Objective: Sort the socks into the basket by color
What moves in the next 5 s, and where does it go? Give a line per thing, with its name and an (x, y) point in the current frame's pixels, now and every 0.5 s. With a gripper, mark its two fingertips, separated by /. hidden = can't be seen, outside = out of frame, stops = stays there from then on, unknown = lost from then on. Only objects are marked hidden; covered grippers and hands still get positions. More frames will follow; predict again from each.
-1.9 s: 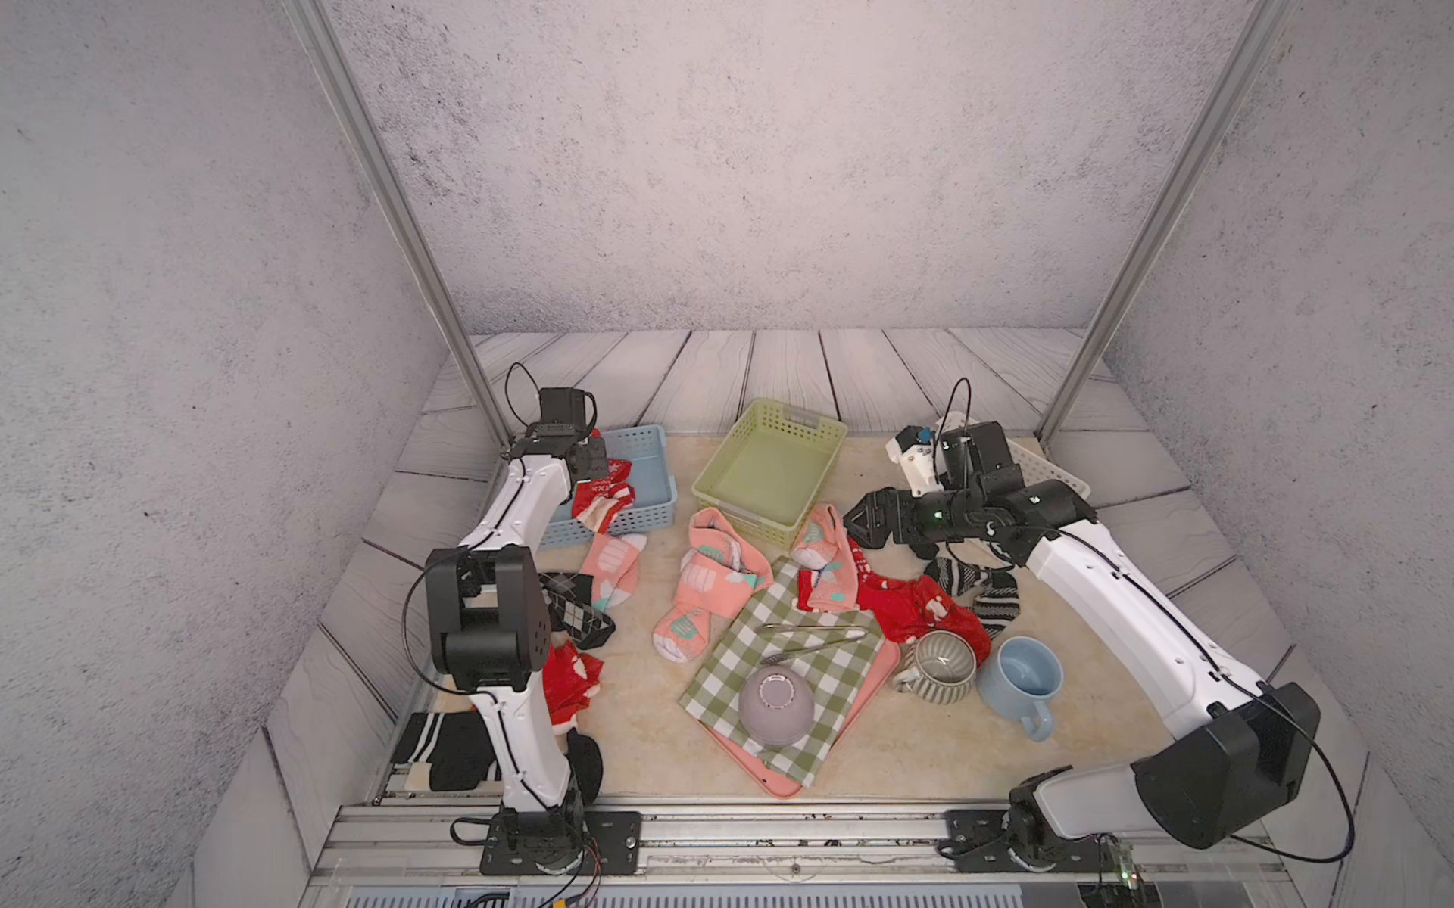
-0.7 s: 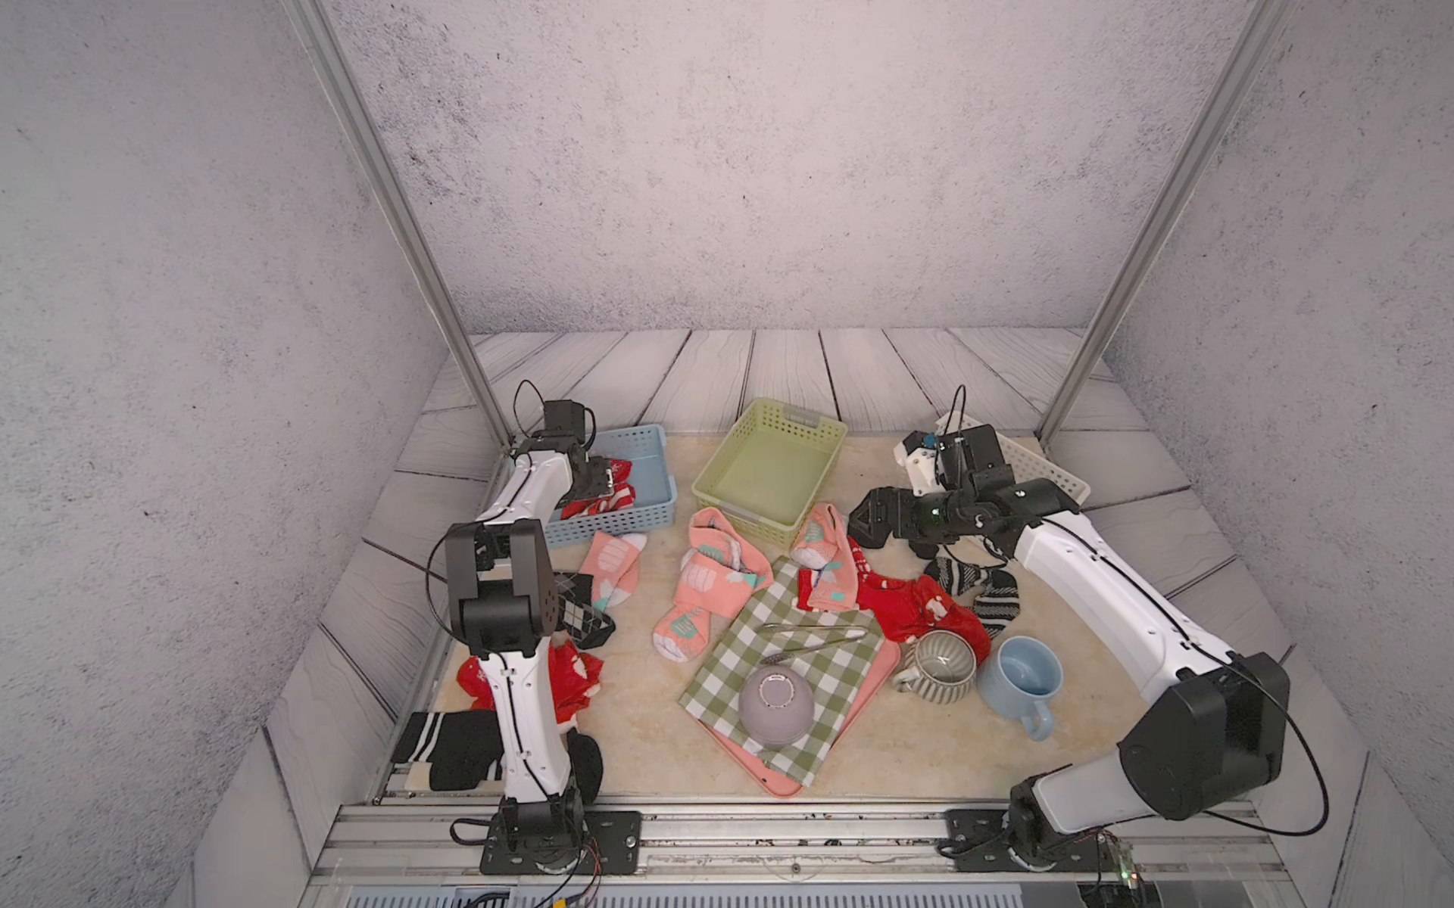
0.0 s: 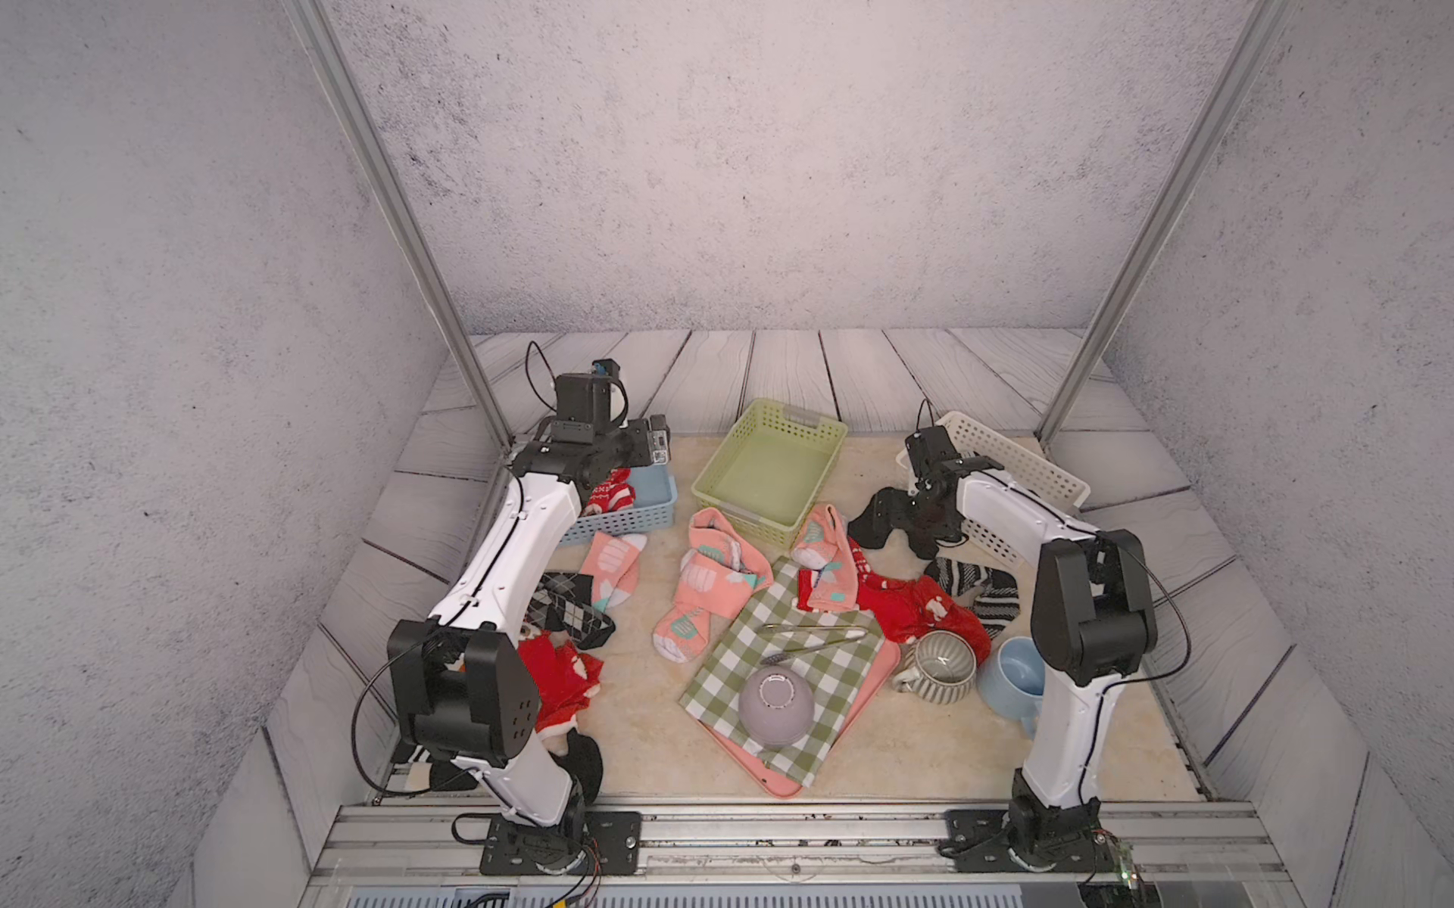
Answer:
dark ankle sock: (918, 533) (918, 533) (916, 521) (932, 469) (973, 460) (978, 462) (975, 465) hidden hidden hidden hidden
small red sock: (568, 672) (568, 672) (568, 672) (568, 672) (568, 672) (568, 672) (568, 672) hidden hidden hidden (648, 551)
red sock with cream end: (561, 692) (561, 692) (561, 692) (561, 692) (561, 692) (561, 692) (562, 692) (575, 688) (588, 685) (600, 681) (600, 681)
robot's left gripper: (613, 437)/(666, 432) (629, 489)/(684, 487) (611, 500)/(670, 496) (599, 531)/(658, 525) (599, 584)/(659, 573) (595, 625)/(655, 607) (577, 647)/(627, 627) (565, 681)/(608, 658) (587, 671)/(588, 670) (640, 618)/(642, 617) (653, 582)/(655, 581)
robot's right gripper: (878, 524)/(930, 532) (899, 532)/(934, 535) (916, 526)/(919, 526) (933, 478)/(935, 478) (979, 454)/(981, 454) (966, 481)/(1002, 495) (951, 449)/(1001, 468) (887, 463)/(940, 474) (868, 469)/(921, 477) (852, 476)/(905, 482) (841, 486)/(895, 489)

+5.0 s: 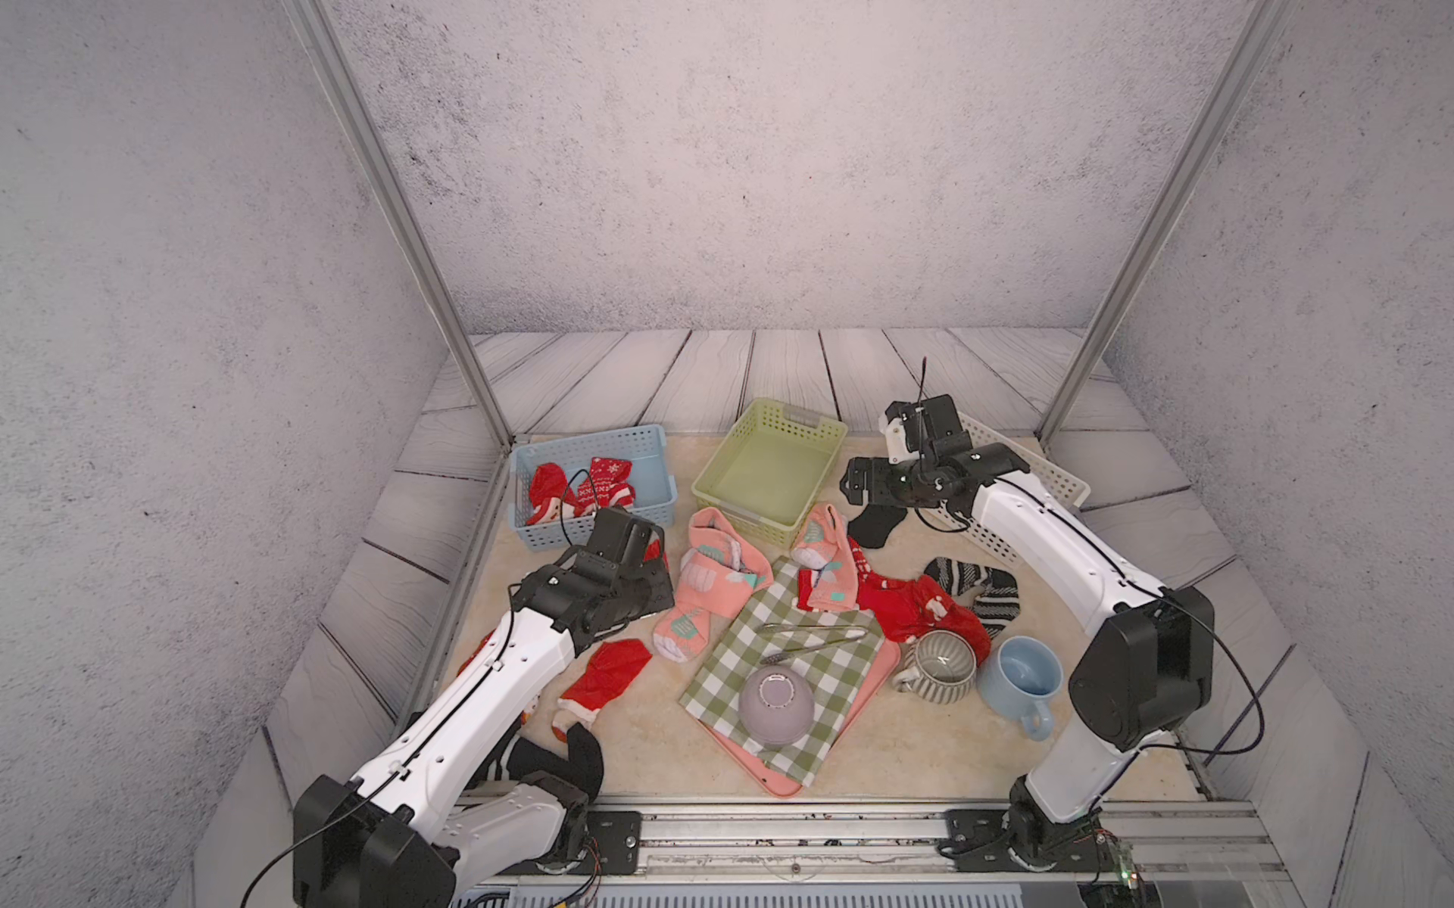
small red sock: (650, 556) (625, 484) (622, 484) (629, 481) (647, 475) stops
plain black sock: (877, 515) (877, 515) (877, 515) (877, 515) (877, 515) (877, 515) (877, 515) (877, 519) (886, 478) (950, 459) (969, 467)
robot's left gripper: (653, 589)/(656, 588) (627, 473)/(629, 472) (618, 479)/(622, 477) (605, 490)/(635, 479) (578, 437)/(621, 423) (614, 537)/(658, 527) (615, 584)/(660, 573) (616, 585)/(660, 575) (614, 589)/(659, 579) (618, 598)/(664, 589) (619, 627)/(664, 616)
robot's right gripper: (842, 485)/(895, 488) (846, 501)/(900, 503) (847, 514)/(901, 515) (847, 514)/(901, 515) (849, 527)/(903, 527) (854, 502)/(906, 504) (850, 520)/(898, 521) (867, 523)/(882, 523) (885, 486)/(888, 486) (962, 448)/(965, 449) (964, 482)/(1002, 490)

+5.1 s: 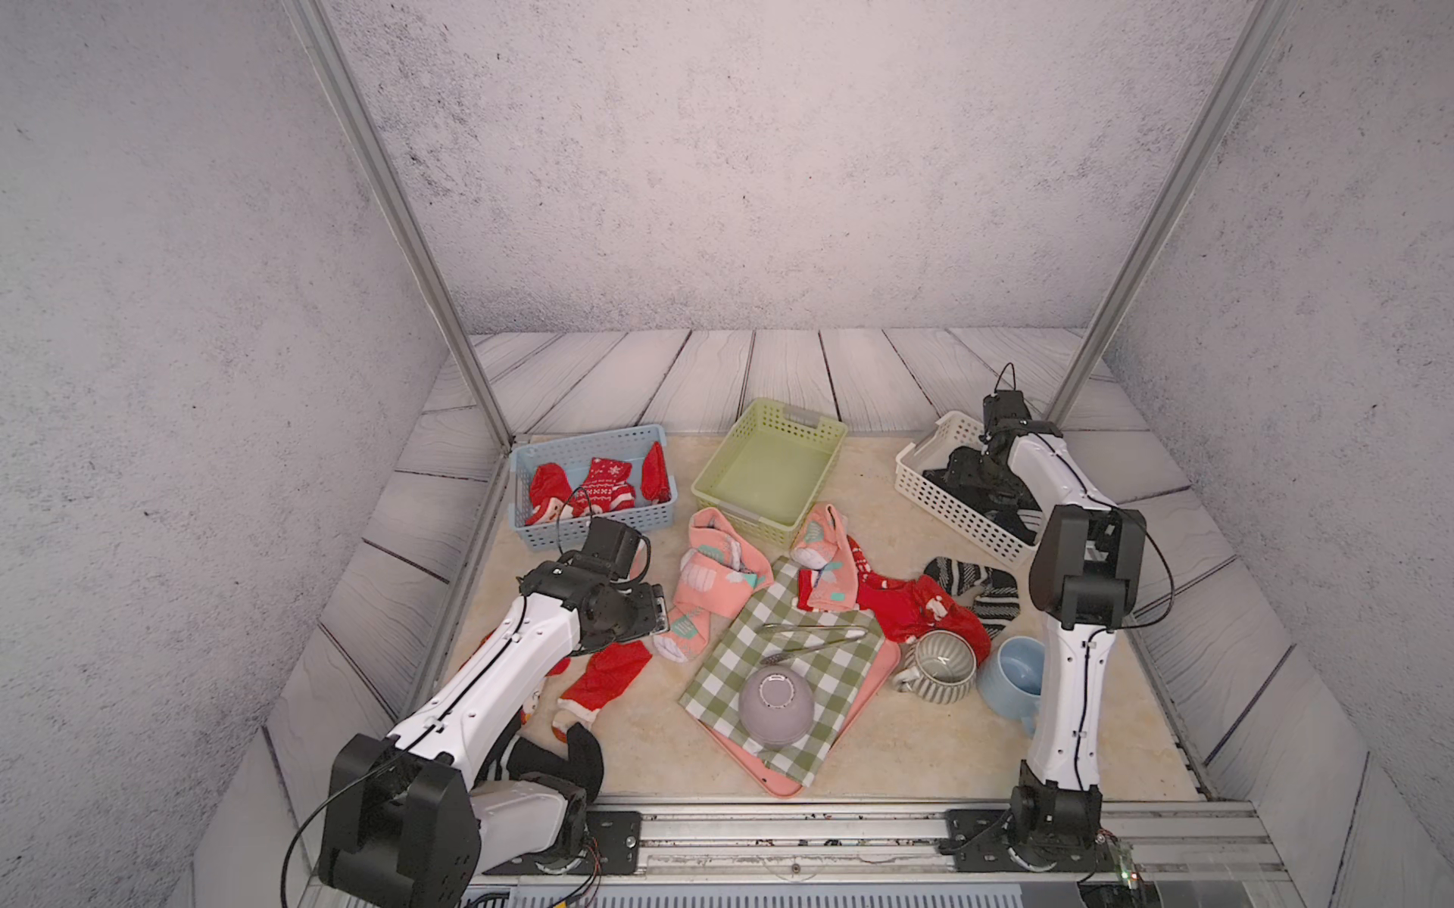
red sock with cream end: (600, 681) (600, 681) (603, 681) (610, 650) (619, 574) (603, 508) (585, 464) (579, 489) stops
robot's left gripper: (618, 633)/(664, 620) (602, 675)/(647, 654) (605, 676)/(646, 657) (632, 660)/(634, 659) (618, 547)/(620, 546) (597, 433)/(599, 432) (578, 430)/(579, 430) (574, 481)/(581, 479) (563, 502)/(601, 492) (539, 467)/(590, 450) (530, 527)/(586, 500)
robot's right gripper: (956, 482)/(1008, 492) (960, 430)/(1015, 444) (899, 444)/(953, 455) (887, 435)/(941, 446) (842, 472)/(896, 476) (831, 497)/(884, 499) (829, 512)/(883, 512) (827, 518)/(880, 518) (827, 520)/(880, 519) (825, 522)/(878, 521) (817, 527)/(869, 525)

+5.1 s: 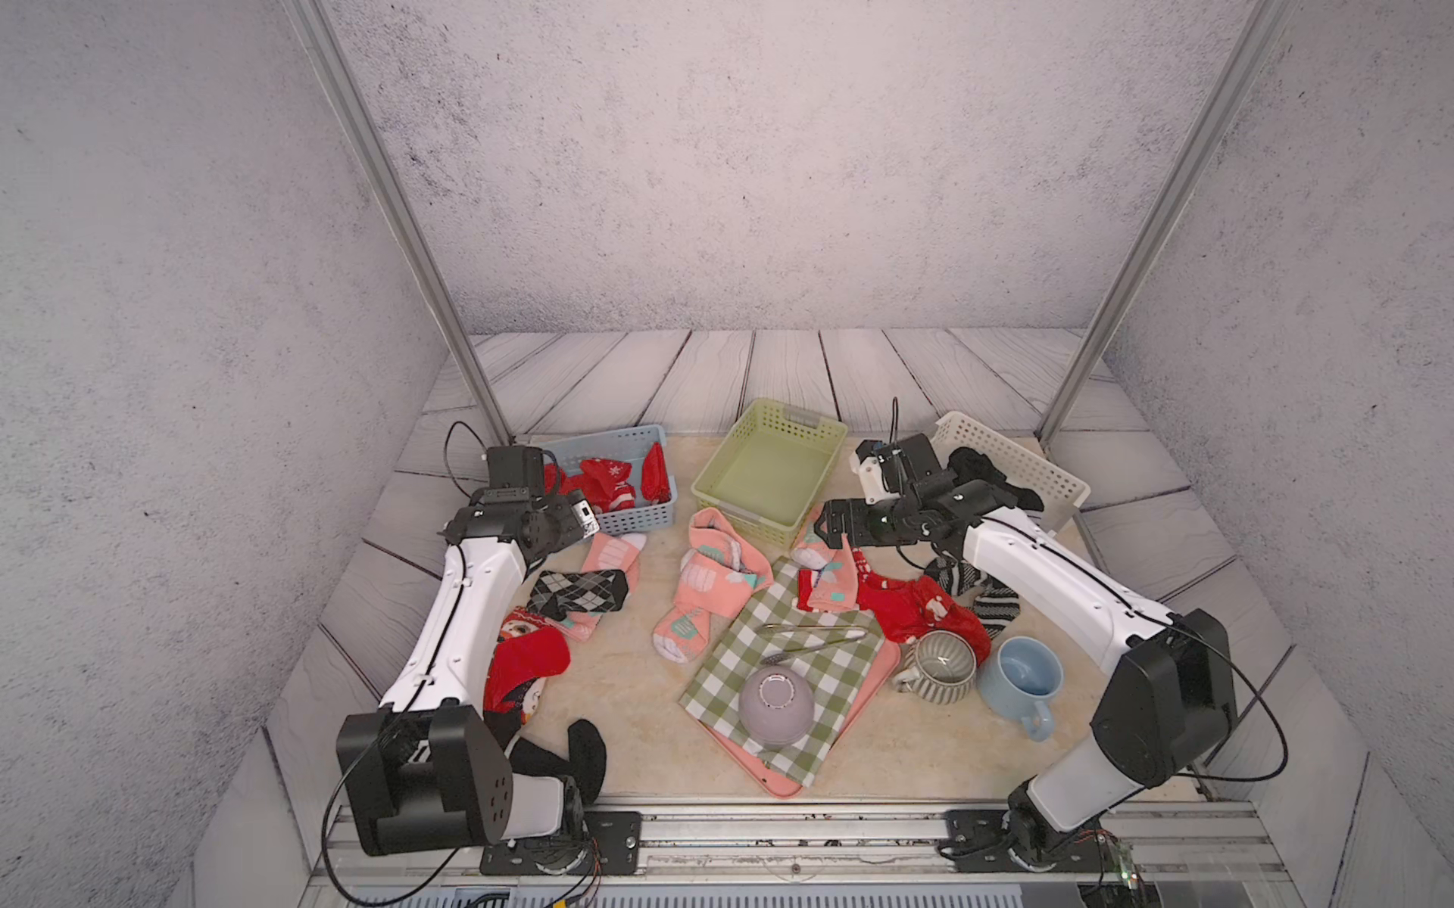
red Christmas sock: (529, 663) (529, 663) (534, 670) (552, 668) (571, 666) (584, 623) (597, 516) (607, 478) (623, 484) stops
robot's left gripper: (530, 547)/(585, 518) (539, 638)/(584, 603) (529, 671)/(564, 635) (547, 660)/(550, 657) (588, 641)/(589, 640) (601, 594)/(602, 593) (598, 480)/(600, 479) (609, 416)/(610, 416) (635, 473)/(637, 472) (629, 481)/(656, 470) (622, 458)/(657, 446)
robot's right gripper: (815, 528)/(867, 526) (822, 541)/(875, 539) (839, 545)/(892, 546) (845, 546)/(897, 548) (842, 547)/(894, 550) (838, 545)/(889, 548) (837, 545)/(888, 548) (845, 546)/(898, 547) (912, 539)/(969, 550) (946, 563)/(1003, 581) (958, 570)/(1007, 589)

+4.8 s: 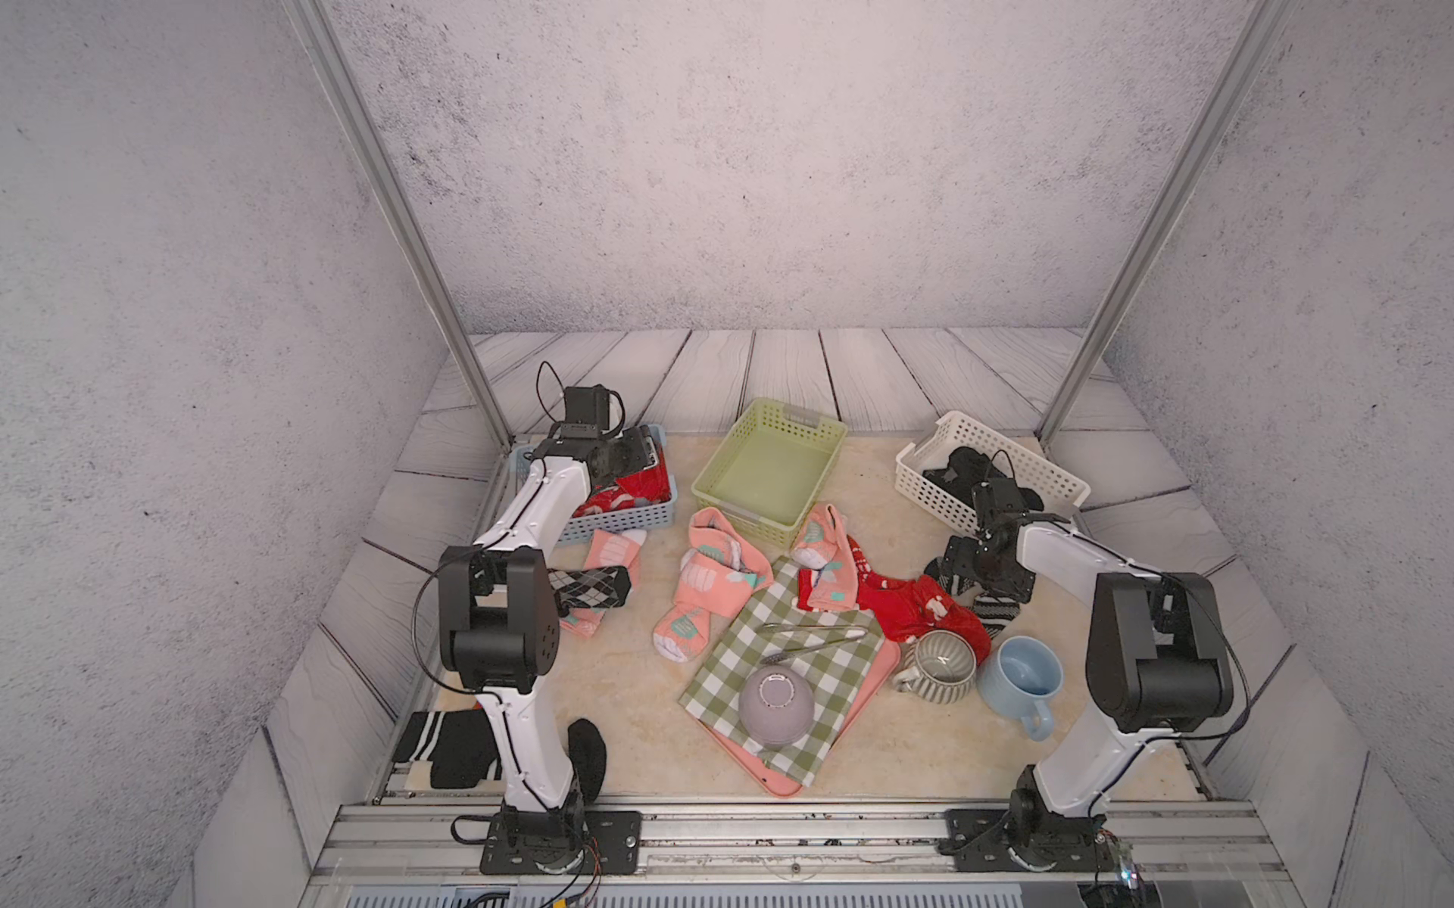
black and grey striped sock: (979, 588) (973, 578) (966, 568) (954, 538) (976, 467) (992, 473) (995, 485) stops
robot's left gripper: (624, 460)/(659, 447) (616, 454)/(652, 441) (626, 471)/(664, 459) (624, 491)/(674, 480) (623, 511)/(678, 501) (622, 526)/(680, 517) (617, 547)/(676, 537) (604, 567)/(664, 554) (582, 597)/(643, 575) (572, 564)/(636, 547) (576, 472)/(644, 465)
robot's right gripper: (954, 571)/(1007, 590) (950, 570)/(989, 586) (962, 574)/(964, 575) (977, 500)/(979, 501) (1003, 411)/(1006, 412) (1010, 425)/(1012, 426) (993, 489)/(995, 490) (977, 482)/(1005, 497) (970, 423)/(1020, 448) (828, 475)/(876, 478) (700, 618)/(728, 595)

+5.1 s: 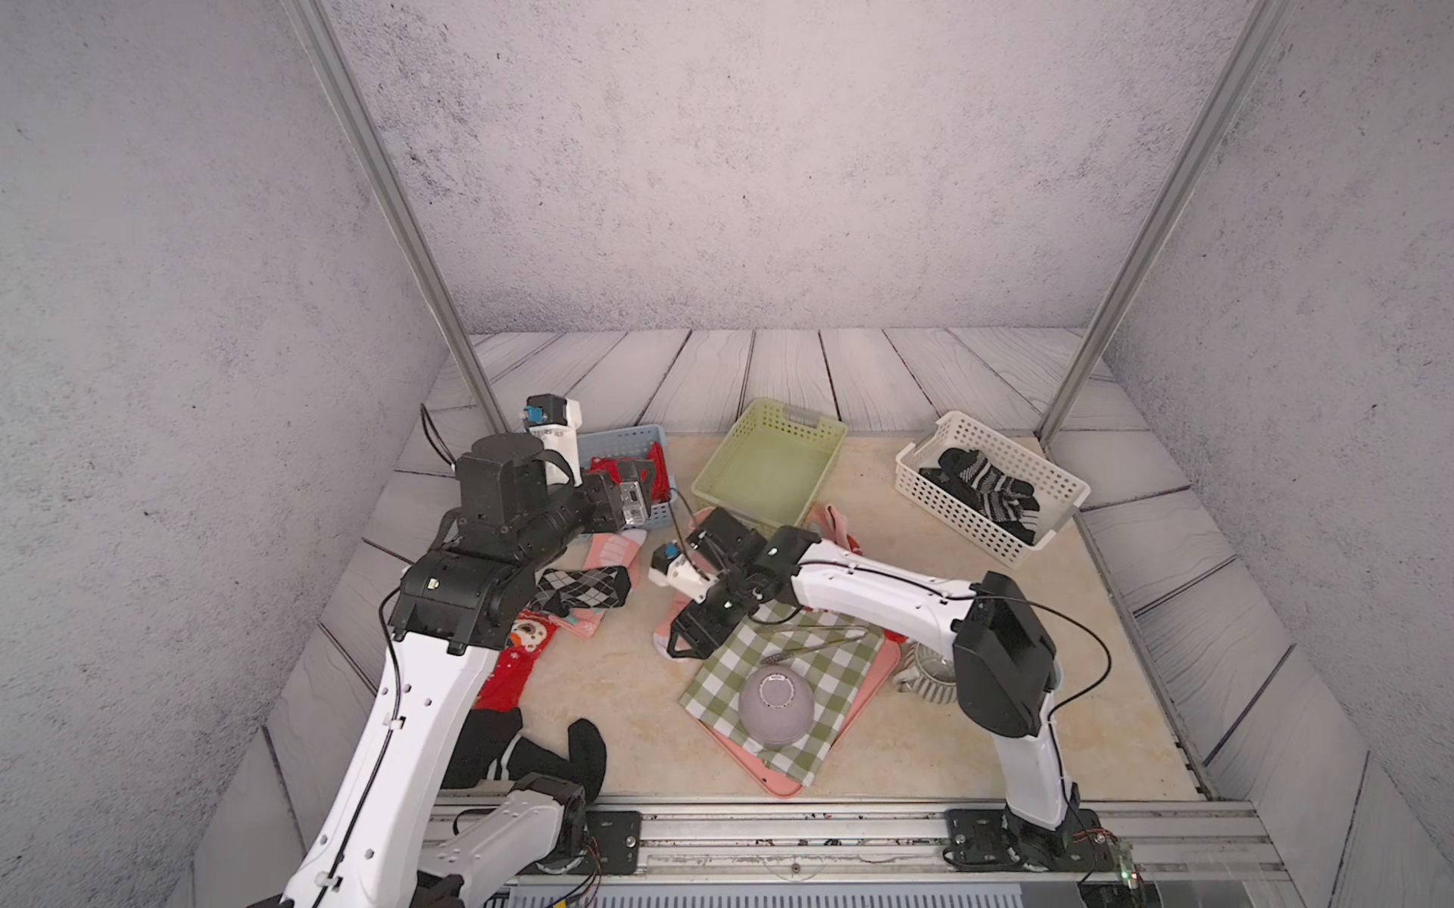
black sock with two white stripes: (563, 760) (563, 760) (563, 760) (565, 760) (580, 733) (606, 698) (657, 627) (745, 502) (868, 432) (954, 429) (959, 459)
robot's left gripper: (585, 473)/(652, 467) (585, 489)/(649, 489) (574, 502)/(638, 507) (572, 509)/(634, 512) (570, 519)/(633, 518) (544, 547)/(612, 535) (536, 564)/(605, 546) (553, 579)/(620, 564) (574, 589)/(637, 577) (593, 577)/(653, 566) (600, 571)/(660, 559)
robot's right gripper: (670, 654)/(693, 627) (592, 743)/(608, 698) (566, 784)/(579, 729) (589, 738)/(592, 730) (637, 692)/(638, 690) (650, 646)/(652, 644) (668, 619)/(669, 617) (750, 461)/(752, 459) (920, 350)/(922, 350) (979, 377)/(982, 378) (977, 431)/(979, 431)

